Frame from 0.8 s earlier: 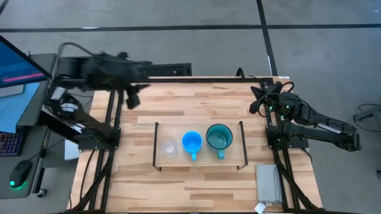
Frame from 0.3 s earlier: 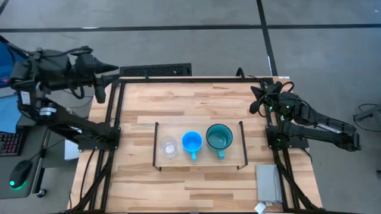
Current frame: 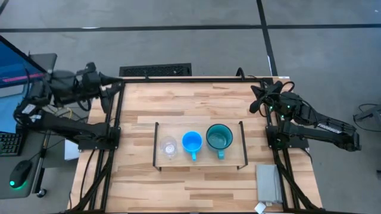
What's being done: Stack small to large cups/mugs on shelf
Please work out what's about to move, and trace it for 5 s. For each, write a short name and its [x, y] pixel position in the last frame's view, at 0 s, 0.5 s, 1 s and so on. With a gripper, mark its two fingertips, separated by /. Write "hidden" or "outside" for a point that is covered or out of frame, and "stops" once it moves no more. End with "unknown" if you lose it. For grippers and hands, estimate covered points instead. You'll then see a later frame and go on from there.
robot's left gripper: [122, 79]/[125, 84] [118, 91]/[120, 95] [127, 97]/[128, 100] [135, 101]/[136, 102] [140, 104]/[141, 104] [143, 105]/[144, 106] [146, 109]/[146, 110] [146, 109]/[146, 110] [146, 109]/[146, 110] [148, 116]/[148, 117] [148, 116]/[148, 117]
robot's right gripper: [251, 87]/[251, 86] [259, 83]/[260, 83] [257, 89]/[258, 88] [253, 91]/[253, 91] [252, 92]/[253, 91] [249, 94]/[249, 93] [247, 96]/[247, 96] stops

